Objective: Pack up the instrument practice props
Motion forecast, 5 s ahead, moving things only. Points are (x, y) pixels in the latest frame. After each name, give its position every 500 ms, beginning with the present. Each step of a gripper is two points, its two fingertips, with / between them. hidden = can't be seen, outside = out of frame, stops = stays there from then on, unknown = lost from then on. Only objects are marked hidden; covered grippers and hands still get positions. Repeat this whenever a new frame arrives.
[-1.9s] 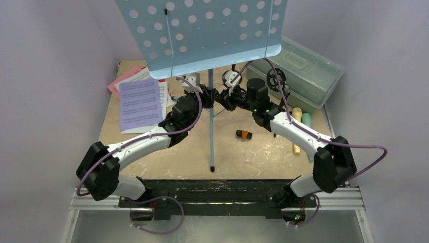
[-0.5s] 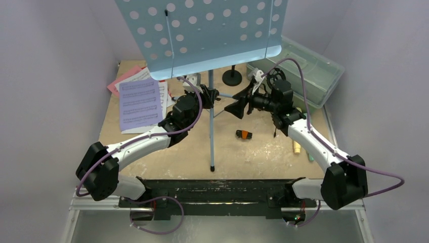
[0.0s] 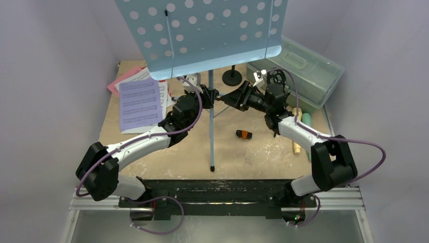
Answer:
robot's left gripper: (212, 89)/(214, 90) (212, 89)/(214, 89) (212, 89)/(214, 89) (208, 89)/(211, 89) (207, 89)/(213, 89) (204, 95)/(217, 99) (204, 114)/(211, 115) (209, 116)/(210, 116) (208, 111)/(210, 112) (209, 106)/(211, 106) (210, 105)/(212, 105)
robot's right gripper: (220, 98)/(224, 102) (217, 99)/(219, 104) (218, 98)/(218, 98) (213, 97)/(213, 97) (218, 110)/(224, 96) (225, 125)/(228, 108) (228, 124)/(231, 107) (229, 123)/(233, 107) stops

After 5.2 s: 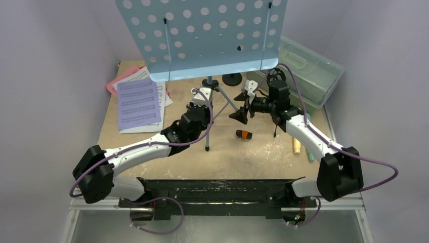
light blue music stand: (204, 55) (203, 54) (202, 53) (201, 52) (204, 53) (207, 55) (208, 56) (208, 56) (209, 55) (198, 50) (177, 50)
robot's left gripper: (210, 104)/(212, 105) (209, 101)/(211, 102) (211, 100)/(212, 100) (212, 98)/(214, 99) (214, 103)/(217, 104) (207, 105)/(215, 110) (204, 98)/(221, 108) (202, 82)/(221, 88) (211, 74)/(220, 75) (212, 69)/(215, 70) (198, 63)/(201, 63)
robot's right gripper: (229, 116)/(234, 100) (223, 105)/(228, 90) (221, 98)/(221, 98) (221, 98)/(221, 98) (221, 101)/(221, 101) (221, 101)/(221, 101) (221, 101)/(221, 101) (221, 101)/(221, 101) (221, 101)/(221, 101) (221, 102)/(221, 101) (221, 98)/(221, 97)

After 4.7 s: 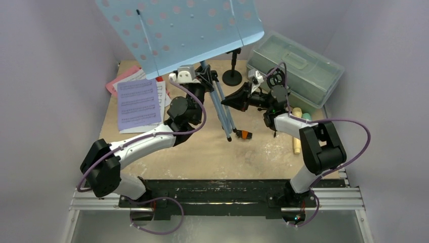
light blue music stand: (188, 47) (167, 52) (149, 60) (147, 64) (145, 69) (147, 74) (151, 79) (155, 82) (157, 87) (160, 91) (159, 92)
robot's left gripper: (205, 65)/(208, 65) (193, 67)/(195, 66) (180, 75)/(182, 73) (173, 78)/(175, 77) (173, 85)/(175, 83) (173, 90)/(174, 88) (173, 92)/(175, 90) (174, 96)/(177, 93) (173, 87)/(183, 77) (163, 78)/(181, 80) (138, 76)/(161, 82)
robot's right gripper: (221, 101)/(221, 101) (219, 98)/(219, 97) (213, 98)/(213, 98) (208, 98)/(209, 97) (208, 99)/(208, 99) (207, 101)/(208, 101) (207, 101)/(207, 100) (207, 103)/(209, 101) (215, 86)/(222, 77) (262, 79)/(283, 58) (291, 84)/(321, 66)

